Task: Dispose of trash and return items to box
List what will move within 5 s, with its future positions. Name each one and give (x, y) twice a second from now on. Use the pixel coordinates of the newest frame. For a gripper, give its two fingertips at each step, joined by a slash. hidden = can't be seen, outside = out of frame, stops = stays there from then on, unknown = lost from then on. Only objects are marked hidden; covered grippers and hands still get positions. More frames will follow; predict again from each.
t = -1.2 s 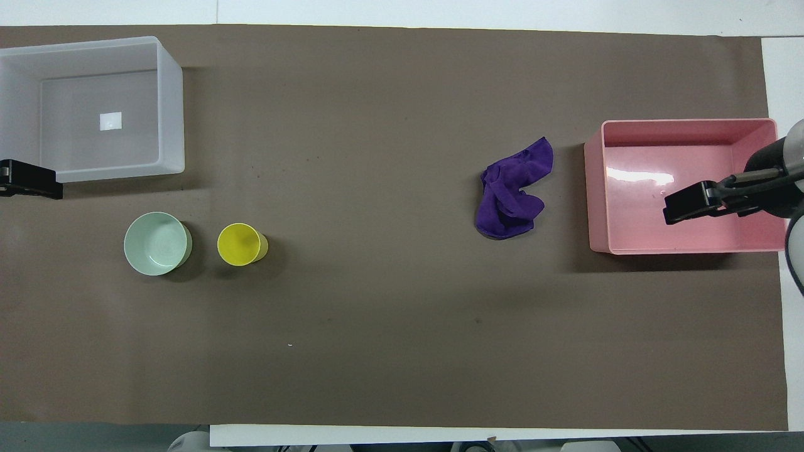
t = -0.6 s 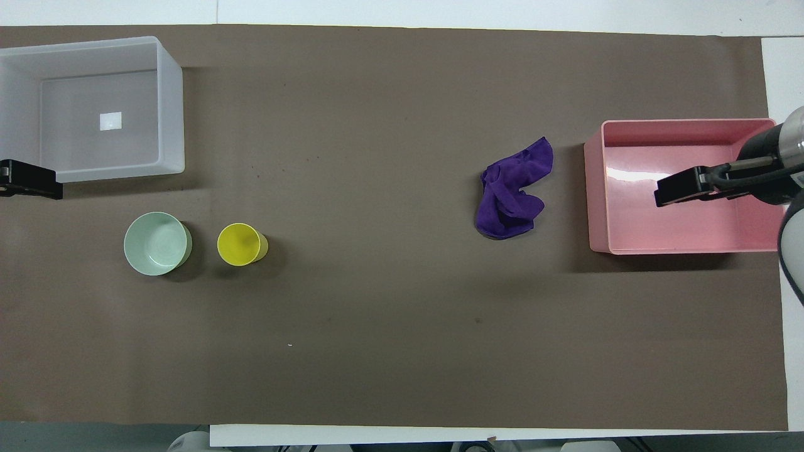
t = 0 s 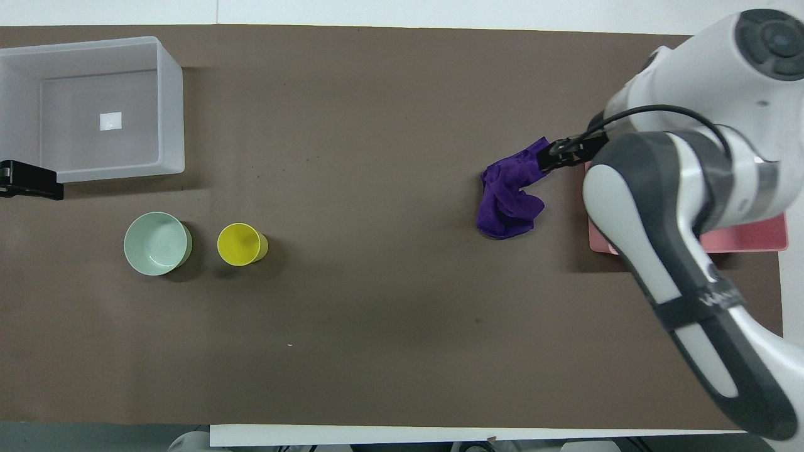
purple cloth: (513, 191) (513, 191) (516, 190) (534, 180) (595, 171) (677, 182) (688, 205) (667, 209) (653, 207) stops
pale green bowl: (157, 244) (157, 244) (157, 244) (157, 244) (159, 243) (150, 223) (103, 153) (101, 119) (117, 117) stops
robot's left gripper: (54, 192)/outside (77, 198)/(10, 203) (123, 254)/(70, 265) (153, 250)/(106, 260) (154, 255)/(130, 260) (123, 236)/(121, 237) (73, 167)/(71, 167) (69, 104)/(67, 105) (97, 135)/(94, 136) (85, 102)/(48, 121) (184, 183)/(132, 196)
robot's right gripper: (595, 159)/(544, 168) (521, 182)/(479, 191) (509, 195)/(497, 198) (529, 175)/(525, 176) (591, 161)/(586, 162) (683, 178)/(678, 178) (681, 206)/(677, 206) (663, 205)/(658, 205) (672, 197)/(644, 198) (680, 182)/(629, 188) (686, 179)/(627, 186)

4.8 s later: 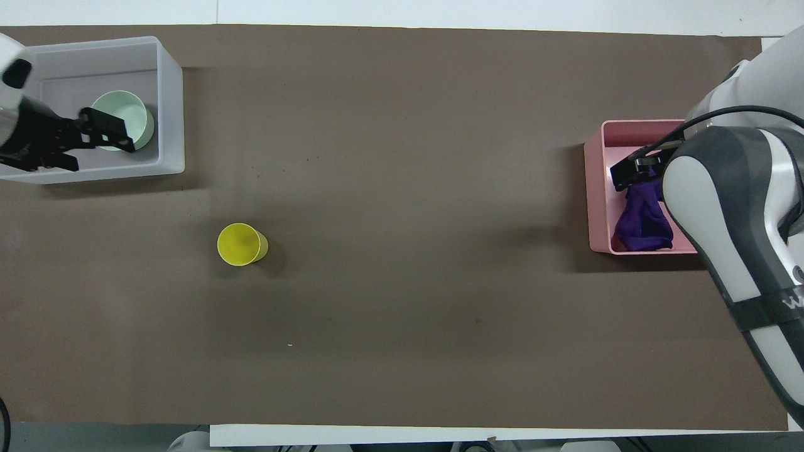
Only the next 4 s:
yellow cup: (242, 245) (242, 245) (242, 245) (237, 232) (145, 161) (91, 107) (115, 107) stops
robot's left gripper: (135, 151)/(83, 168) (229, 235)/(181, 245) (240, 245)/(197, 253) (223, 246)/(219, 247) (116, 162)/(115, 163) (58, 114)/(58, 114) (97, 118)/(93, 121) (95, 101)/(57, 124) (63, 146)/outside
robot's right gripper: (674, 179)/(618, 186) (719, 187)/(653, 194) (715, 193)/(650, 200) (716, 193)/(651, 200) (717, 193)/(652, 200) (718, 193)/(653, 200) (720, 193)/(654, 200) (720, 185)/(654, 192) (719, 186)/(654, 193)

